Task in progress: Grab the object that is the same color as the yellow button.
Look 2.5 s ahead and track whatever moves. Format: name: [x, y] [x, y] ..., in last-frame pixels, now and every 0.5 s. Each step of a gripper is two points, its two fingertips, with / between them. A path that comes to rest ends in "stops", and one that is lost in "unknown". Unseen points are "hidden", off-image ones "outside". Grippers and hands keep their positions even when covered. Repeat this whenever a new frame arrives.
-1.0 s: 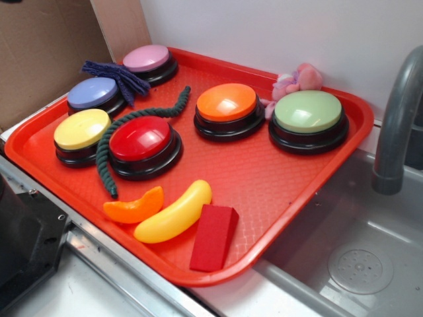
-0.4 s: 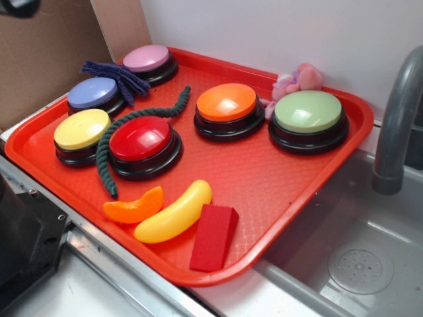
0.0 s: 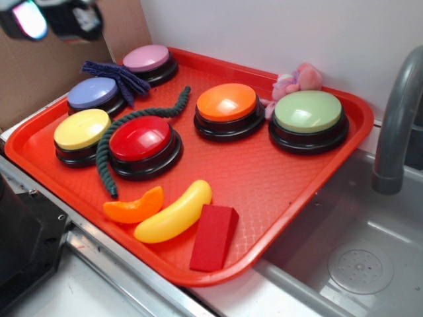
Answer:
yellow toy banana: [176, 215] [176, 215] [176, 215] [173, 215] [167, 197] [158, 154]
robot's right gripper: [50, 47]/[92, 46] [130, 113]/[185, 114] [190, 182]/[244, 191] [196, 201]/[248, 206] [199, 201]/[228, 205] [195, 163]/[224, 170]

